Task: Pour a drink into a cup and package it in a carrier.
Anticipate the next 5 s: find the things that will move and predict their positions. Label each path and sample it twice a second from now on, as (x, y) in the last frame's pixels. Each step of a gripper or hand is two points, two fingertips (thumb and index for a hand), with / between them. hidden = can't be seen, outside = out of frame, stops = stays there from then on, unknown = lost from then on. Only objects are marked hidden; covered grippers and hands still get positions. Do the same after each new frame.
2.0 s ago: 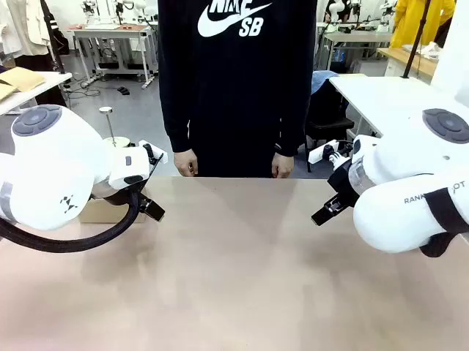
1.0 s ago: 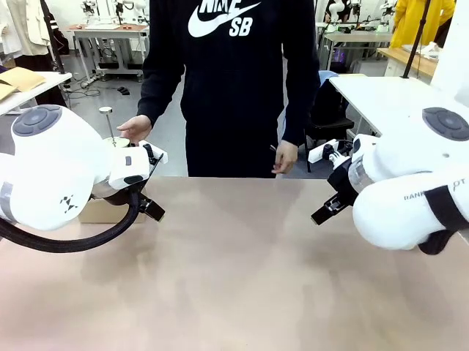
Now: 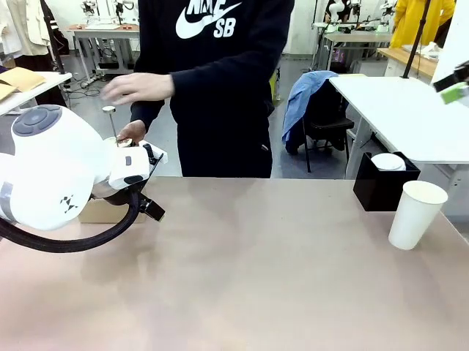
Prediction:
glass French press: (124, 161) (124, 161) (124, 161) (124, 161) (124, 161) (124, 161) (124, 161) (129, 158) (142, 152) (165, 132) (189, 108)
right gripper: (444, 99)/(434, 86) (459, 116)/(442, 99) outside outside (466, 215)/(461, 189) (450, 215)/(441, 192) (433, 220)/(426, 197) (423, 224)/(418, 202) (413, 227)/(412, 205) (405, 227)/(407, 208) (403, 224)/(406, 207)
hand on the left: (117, 137)/(125, 144) (117, 137)/(126, 144) (118, 137)/(127, 144) (118, 137)/(128, 144) (119, 137)/(128, 144) (120, 137)/(129, 144) (121, 137)/(130, 144) outside (142, 129)/(147, 139) (160, 110)/(163, 121) (185, 84)/(185, 97)
hand on the right: (110, 90)/(102, 93) (99, 108)/(83, 112) (103, 119)/(87, 123) (107, 124)/(91, 127) (106, 122)/(93, 129) (105, 123)/(96, 132) (106, 125)/(98, 135) (113, 122)/(104, 132) (133, 109)/(117, 124) (161, 85)/(145, 100) (188, 59)/(176, 71)

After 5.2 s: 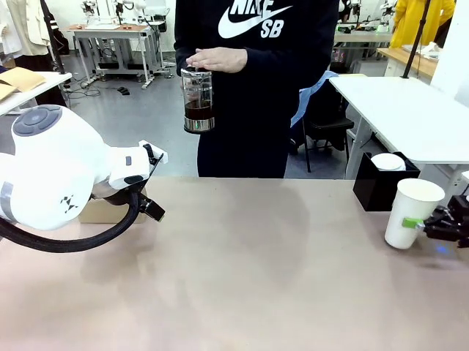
glass French press: (198, 100) (182, 106) (167, 111) (184, 111) (217, 105) (241, 106) (247, 111) (252, 115) (257, 115) (258, 116) (255, 120)
white paper cup: (412, 213) (358, 180) (303, 146) (283, 152) stops
right gripper: (403, 222)/(406, 206) (345, 186)/(350, 173) (287, 150)/(294, 140) (268, 156)/(276, 147) stops
hand on the left: (193, 75)/(193, 88) (177, 81)/(177, 94) (160, 86)/(162, 100) (175, 84)/(174, 98) (208, 77)/(203, 93) (232, 80)/(229, 93) (247, 84)/(244, 94) (261, 86)/(257, 96) (269, 83)/(265, 97) (268, 85)/(261, 98) (254, 92)/(247, 103)
hand on the right: (196, 50)/(186, 61) (180, 56)/(169, 68) (164, 63)/(151, 75) (181, 67)/(169, 78) (220, 61)/(211, 70) (241, 69)/(241, 75) (254, 82)/(265, 94) (264, 92)/(287, 110) (267, 86)/(293, 115) (263, 84)/(290, 111) (248, 82)/(277, 96)

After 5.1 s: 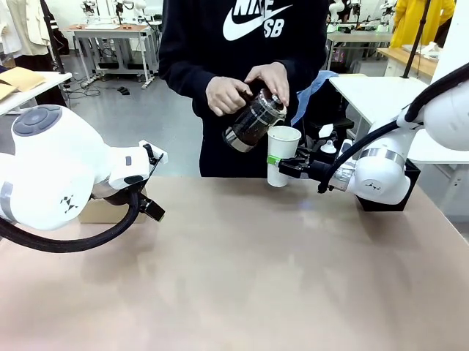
glass French press: (254, 121) (223, 133) (176, 149) (128, 165) stops
white plastic lid: hidden hidden hidden hidden hidden hidden hidden (396, 108) (284, 132) (284, 134) (285, 137)
hand on the left: (251, 93)/(244, 105) (217, 107)/(215, 119) (179, 122)/(181, 132) (141, 137)/(147, 145) (166, 159)/(165, 164) (201, 172)/(195, 178) (236, 166)/(235, 174) (254, 175)/(260, 185) (267, 151)/(276, 192) (268, 149)/(276, 191) (261, 149)/(268, 188)
hand on the right: (245, 81)/(275, 94) (211, 89)/(225, 100) (173, 107)/(172, 117) (136, 126)/(119, 135) (226, 132)/(222, 139) (330, 134)/(342, 140) (379, 135)/(396, 144) (379, 110)/(405, 110) (272, 127)/(281, 135) (269, 132)/(276, 141) (266, 136)/(272, 145)

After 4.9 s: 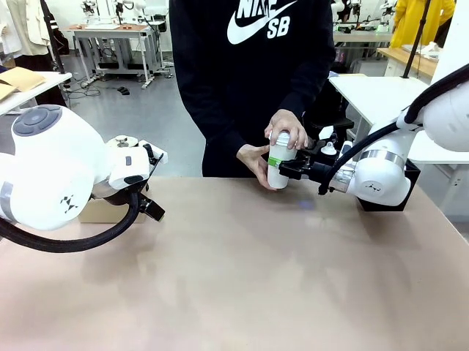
glass French press: (128, 165) (128, 165) (128, 165) (128, 165) (128, 165) (145, 152) (203, 133) (269, 111) (324, 82) (353, 67) hidden
white paper cup: (282, 159) (282, 158) (282, 157) (282, 157) (282, 157) (279, 136) (288, 88) (299, 46) (300, 49) stops
white plastic lid: (285, 137) (285, 136) (284, 135) (284, 135) (284, 135) (281, 111) (292, 53) (304, 2) (304, 4) stops
left gripper: (160, 220)/(139, 202) (160, 220)/(139, 202) (160, 220)/(139, 202) (160, 220)/(139, 202) (160, 220)/(139, 202) (160, 220)/(139, 202) (160, 220)/(139, 202) (160, 220)/(139, 202) (160, 220)/(139, 202) (160, 214)/(138, 197) (152, 193)/(127, 179)
right gripper: (268, 161)/(276, 152) (268, 161)/(275, 152) (268, 160)/(275, 152) (267, 160)/(275, 151) (267, 160)/(275, 151) (263, 140)/(271, 131) (269, 93)/(278, 87) (276, 52)/(285, 49) (277, 55)/(286, 51) stops
hand on the left: (269, 148)/(276, 189) (227, 155)/(234, 182) (186, 163)/(192, 174) (153, 154)/(160, 161) (125, 135)/(134, 144) (140, 122)/(146, 134) (192, 108)/(195, 122) (253, 93)/(252, 107) (290, 79)/(287, 94) outside outside
hand on the right: (266, 136)/(272, 145) outside outside outside outside (281, 167)/(279, 174) (280, 157)/(277, 163) (278, 143)/(276, 149) (278, 130)/(277, 136) outside outside

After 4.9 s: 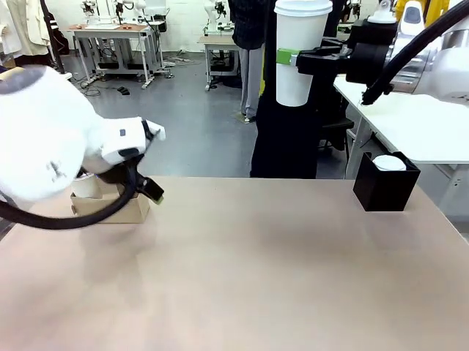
cardboard cup carrier: (110, 194) (110, 194) (110, 194) (110, 194) (109, 193) (108, 191) (109, 190) (122, 176) (175, 180) (223, 209) (236, 226)
white lidded paper cup: (86, 186) (86, 186) (86, 186) (86, 186) (84, 185) (83, 183) (84, 181) (95, 166) (148, 170) (199, 200) (214, 218)
left gripper: (160, 203)/(136, 186) (119, 157)/(91, 150) (99, 135)/(66, 134) (104, 147)/(73, 146) (100, 151)/(83, 151) (96, 152)/(92, 152) (98, 152)/(93, 152) (110, 131)/(105, 131) (167, 129)/(163, 129) (222, 163)/(218, 163) (238, 184)/(234, 184)
hand on the right: outside outside outside outside outside outside (352, 106)/(361, 111) (338, 122)/(346, 126) (334, 134)/(341, 137) (344, 133)/(349, 139) (342, 129)/(347, 134)

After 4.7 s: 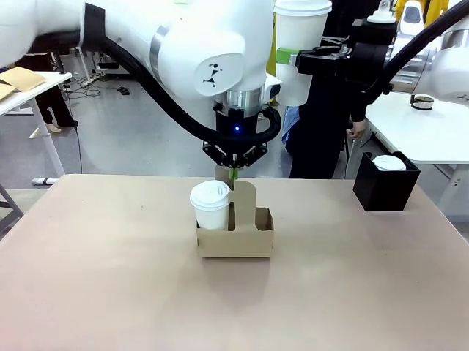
white paper cup: (300, 51) (300, 51) (300, 51) (312, 43) (328, 56) (318, 104) (301, 131) (287, 152) (274, 171) (265, 186) (264, 196)
white plastic lid: (303, 6) (303, 6) (303, 6) (303, 6) hidden (321, 66) (303, 98) (290, 121) (278, 142) (268, 158) (267, 171)
left gripper: (236, 180)/(232, 180) (240, 187)/(235, 187) (245, 184)/(234, 184) (250, 174)/(226, 173) (229, 155)/(199, 149) (183, 145)/(169, 135) (163, 151)/(156, 142) (147, 161)/(142, 140) (132, 171)/(130, 140) (123, 179)/(123, 145) (123, 179)/(123, 145)
right gripper: (276, 56)/(285, 53) (276, 56)/(285, 53) (276, 56)/(285, 53) (290, 48)/(299, 44) (313, 59)/(318, 54) (308, 109)/(309, 99) (292, 140)/(294, 126) (280, 162)/(281, 146) (269, 183)/(269, 165) (262, 198)/(261, 179) (263, 210)/(261, 190)
hand on the left: outside outside outside (300, 114)/(295, 117) outside (222, 111)/(221, 115) (219, 115)/(219, 120) (209, 125)/(208, 130) (201, 135)/(199, 141) (199, 147)/(197, 152) (204, 157)/(201, 162)
hand on the right: (347, 132)/(352, 139) (339, 127)/(344, 131) outside outside (302, 109)/(300, 114) (286, 115)/(284, 120) (277, 124)/(276, 129) (276, 127)/(276, 132) (274, 131)/(276, 136) (274, 140)/(276, 145) (281, 147)/(283, 152)

